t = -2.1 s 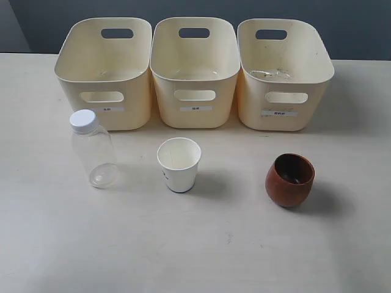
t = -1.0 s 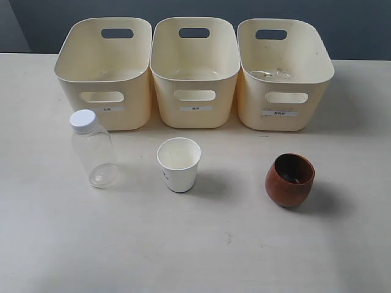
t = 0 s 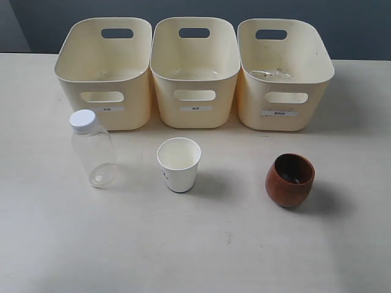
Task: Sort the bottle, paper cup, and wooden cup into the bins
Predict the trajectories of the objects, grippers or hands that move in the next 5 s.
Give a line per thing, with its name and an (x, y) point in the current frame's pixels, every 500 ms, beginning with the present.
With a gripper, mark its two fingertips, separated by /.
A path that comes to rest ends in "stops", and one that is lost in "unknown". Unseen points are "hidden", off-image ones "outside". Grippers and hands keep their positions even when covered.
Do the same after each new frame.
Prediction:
brown wooden cup: (290, 180) (290, 180) (290, 180) (290, 180) (290, 180) (290, 180) (290, 180) (289, 180) (289, 180) (288, 179) (268, 155)
robot's right gripper: outside outside outside (305, 103)/(305, 103) (278, 146)/(278, 146) (272, 162)/(272, 162) (264, 177)/(284, 151) (265, 183)/(283, 158) (260, 181)/(279, 156) (271, 199)/(289, 174) (273, 186)/(275, 183)

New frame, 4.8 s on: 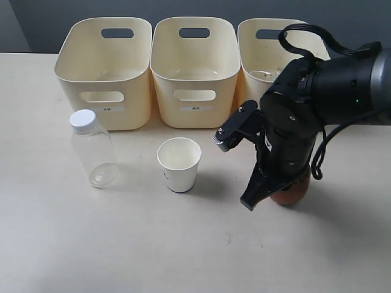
brown wooden cup: (288, 179) (239, 120) (190, 62) (141, 4) (115, 32) (119, 59) (120, 63) (109, 76) (104, 83) (102, 86) (107, 85)
robot's right gripper: (274, 186)/(279, 180) (268, 174)/(270, 171) (219, 21)/(223, 18) (126, 3)/(129, 1) (105, 36)/(107, 34) (106, 65)/(109, 63) (107, 67)/(109, 65) (104, 69)/(116, 61) (105, 66)/(117, 58) (98, 22)/(110, 12) (73, 40)/(83, 27)

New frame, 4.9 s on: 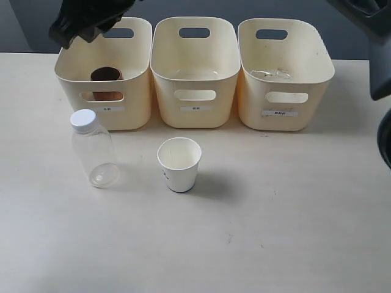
clear plastic bottle with white cap: (94, 150) (94, 150) (94, 150) (94, 150) (95, 148) (91, 132) (86, 103) (86, 45) hidden hidden hidden
robot's right gripper: (81, 35)/(92, 22) (49, 93)/(79, 59) (63, 136)/(90, 104) (61, 137)/(86, 107) (74, 139)/(90, 119) (75, 139)/(90, 118) (66, 93)/(82, 69) (60, 20)/outside outside outside outside

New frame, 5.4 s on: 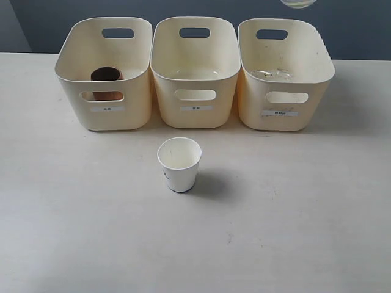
clear plastic bottle with white cap: (299, 0) (292, 26) (285, 52) (280, 73) (280, 77) (280, 78) (281, 81) (283, 85) (286, 86) stops
robot's right gripper: outside outside (272, 31)/(294, 21) (274, 53)/(295, 45) (273, 59)/(293, 50) (273, 59)/(293, 50) (269, 60)/(297, 49) (268, 56)/(296, 44) (272, 38)/(301, 26) (283, 11)/outside (217, 55)/(248, 34)

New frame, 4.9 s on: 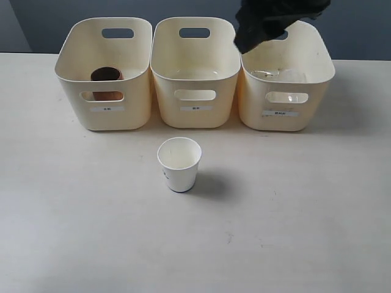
white paper cup: (180, 164) (180, 164) (180, 164) (181, 165) (181, 165) (177, 116) (178, 40) (190, 10) (203, 21) (203, 37) (201, 51)
robot's right gripper: (239, 44)/(271, 25) (156, 118)/(183, 88) (151, 157)/(173, 129) (151, 175)/(172, 148) (158, 178)/(167, 166) (154, 126)/(155, 126) (163, 25)/(164, 25) (168, 11)/(169, 11) (190, 17)/(191, 16) (190, 37)/(190, 36) (200, 64)/(201, 63)

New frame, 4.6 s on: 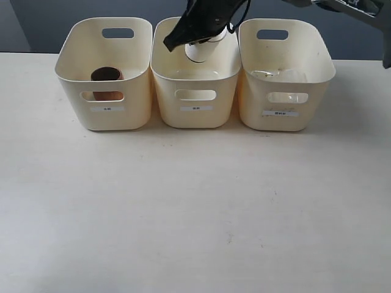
white paper cup: (203, 40) (201, 54) (199, 68) (196, 81) stops
robot's right gripper: (191, 39)/(192, 39) (199, 68)/(200, 68) (196, 81)/(199, 79) (192, 69)/(204, 58) (210, 35)/(212, 33) (261, 64)/(261, 64) (349, 64)/(349, 64) (358, 19)/(358, 19) (348, 15)/(348, 15) (359, 2)/(359, 2) outside

